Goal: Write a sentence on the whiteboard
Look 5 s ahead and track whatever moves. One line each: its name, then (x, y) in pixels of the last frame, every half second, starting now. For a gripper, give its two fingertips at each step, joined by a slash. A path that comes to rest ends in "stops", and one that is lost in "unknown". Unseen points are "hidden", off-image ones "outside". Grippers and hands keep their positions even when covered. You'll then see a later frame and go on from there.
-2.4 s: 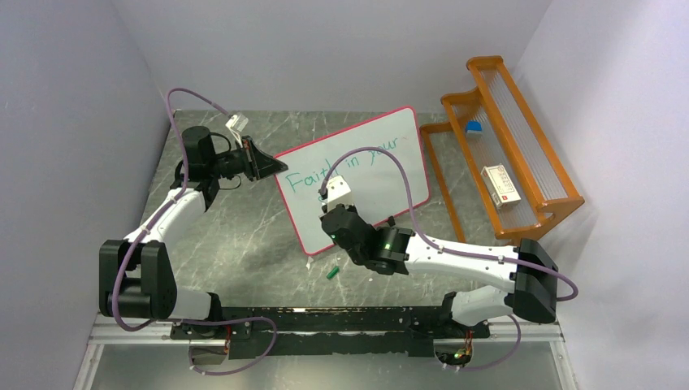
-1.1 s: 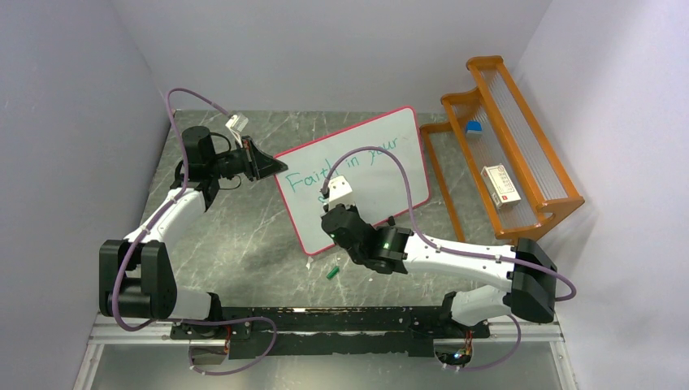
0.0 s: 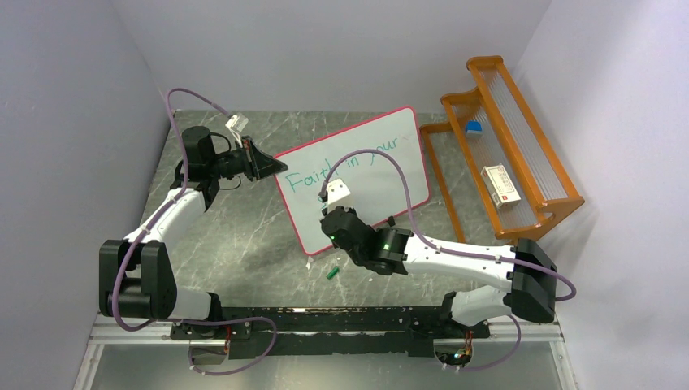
white marker with green tip: (325, 212) (328, 210) (333, 205) stops
robot's right gripper: (332, 221)/(333, 220) (332, 217)/(334, 216) (337, 211)/(338, 210) (336, 211)/(338, 210) (339, 208)/(341, 207) (342, 206)/(344, 205) (338, 205)/(340, 205) (337, 204)/(339, 204) (339, 207)/(341, 207) stops

